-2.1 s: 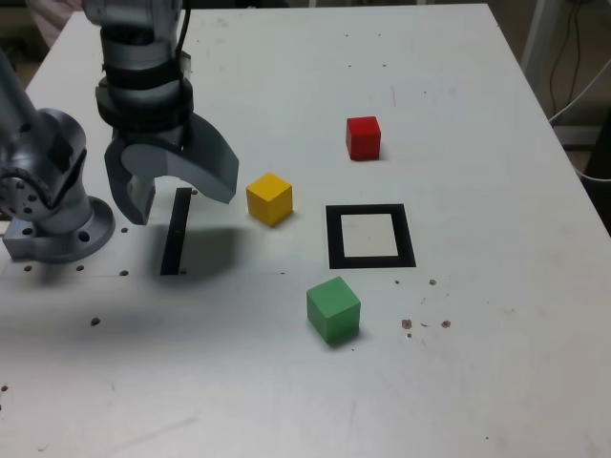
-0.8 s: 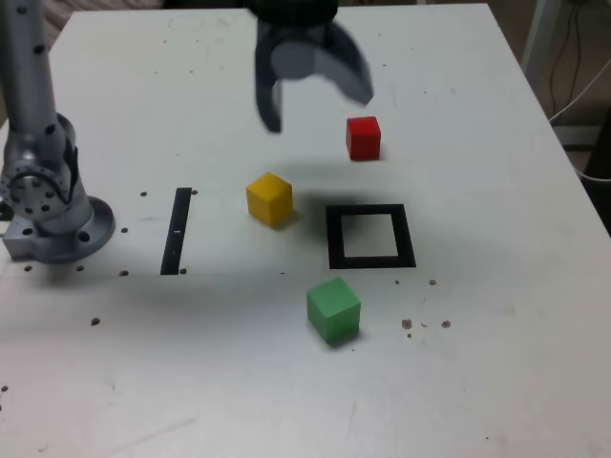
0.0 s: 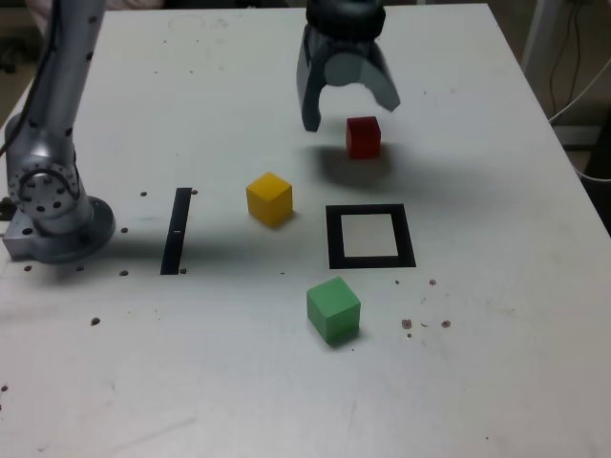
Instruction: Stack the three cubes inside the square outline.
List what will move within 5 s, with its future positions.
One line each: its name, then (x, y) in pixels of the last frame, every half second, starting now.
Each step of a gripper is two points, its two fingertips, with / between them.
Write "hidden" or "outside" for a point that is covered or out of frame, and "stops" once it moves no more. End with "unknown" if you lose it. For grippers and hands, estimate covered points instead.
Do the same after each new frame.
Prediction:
red cube: (363, 138) (363, 138) (363, 138) (363, 138) (360, 134) (359, 150) (360, 180) (360, 210) (363, 223) stops
gripper: (385, 128)/(314, 121) (379, 142)/(316, 132) (392, 150)/(336, 143) (375, 152)/(343, 149) (366, 153)/(345, 152) (365, 135)/(341, 134) (374, 215)/(348, 212) (377, 233)/(349, 230) (422, 236)/(342, 226) (411, 199)/(325, 192) (317, 158)/(239, 172)

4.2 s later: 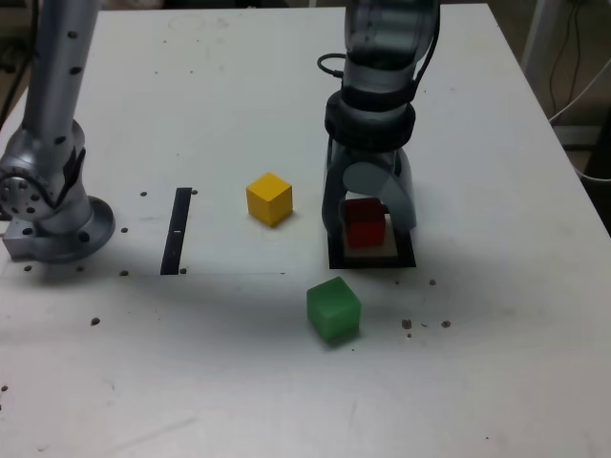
yellow cube: (269, 198) (269, 198) (269, 198) (269, 198) (270, 198) (271, 198) (272, 201) (277, 189) (292, 173) (335, 182) (364, 189)
gripper: (424, 233)/(342, 223) (374, 173)/(287, 172) (294, 150)/(220, 167) (289, 178)/(223, 194) (294, 195)/(237, 208) (286, 202)/(247, 212) (264, 204)/(250, 208) (269, 210)/(253, 212) (302, 177)/(283, 178) (358, 189)/(338, 189) (364, 198)/(344, 197)

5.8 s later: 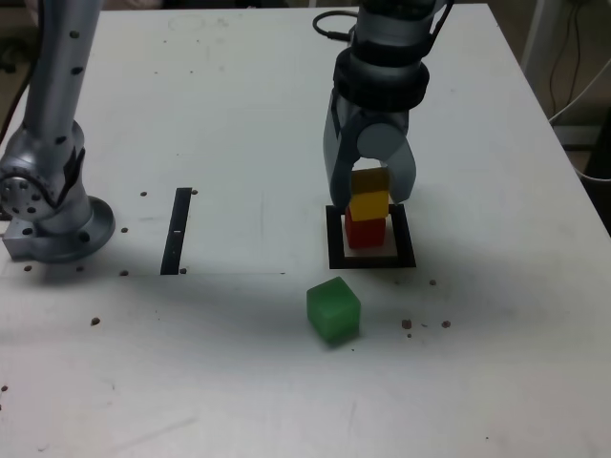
green cube: (333, 309) (333, 309) (333, 309) (333, 309) (333, 309) (333, 309) (333, 309) (324, 300) (295, 259) (315, 141) (338, 151)
gripper: (386, 201)/(350, 199) (421, 203)/(340, 198) (402, 192)/(308, 187) (342, 278)/(244, 281) (362, 299)/(271, 310) (351, 322)/(291, 328) (343, 326)/(311, 330) (323, 316)/(307, 319) (293, 266)/(276, 268) (320, 149)/(302, 151) (352, 156)/(337, 157)

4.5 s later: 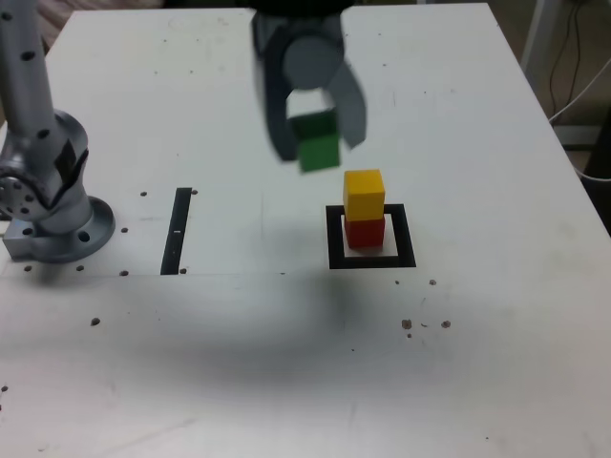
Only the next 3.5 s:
green cube: (315, 141) (338, 151) (362, 161) (364, 163) stops
gripper: (320, 149)/(302, 151) (352, 156)/(337, 157) (363, 170)/(345, 170) (405, 171)/(345, 174) (429, 160)/(342, 165) (396, 98)/(300, 110) (277, 136)/(178, 129) (212, 222)/(122, 205)

